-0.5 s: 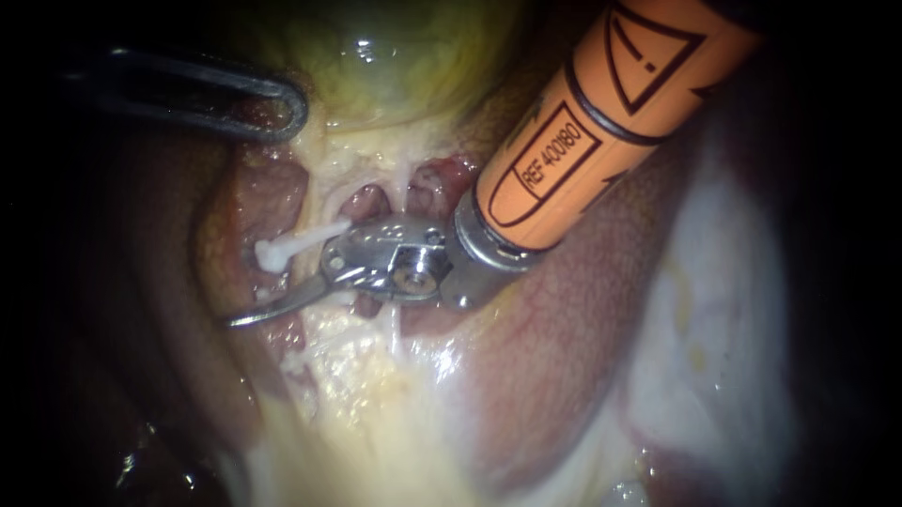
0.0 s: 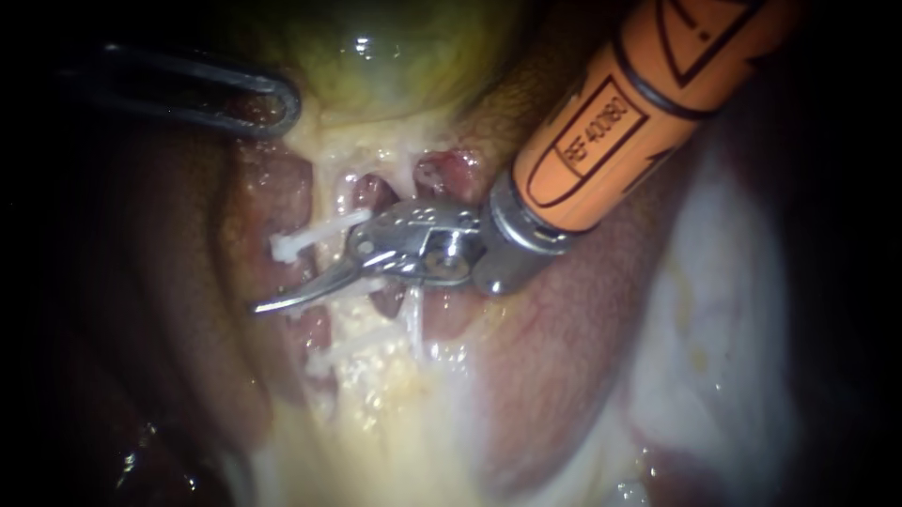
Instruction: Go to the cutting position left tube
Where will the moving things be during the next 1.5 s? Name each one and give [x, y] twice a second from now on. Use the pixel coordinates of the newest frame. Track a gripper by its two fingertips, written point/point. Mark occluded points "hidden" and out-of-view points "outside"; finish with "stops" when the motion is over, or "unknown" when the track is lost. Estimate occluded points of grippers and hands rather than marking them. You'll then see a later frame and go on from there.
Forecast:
right gripper (curved scissors): [252, 310]/[282, 259] [295, 311]/[307, 249] [304, 342]/[264, 279] [277, 332]/[230, 266]

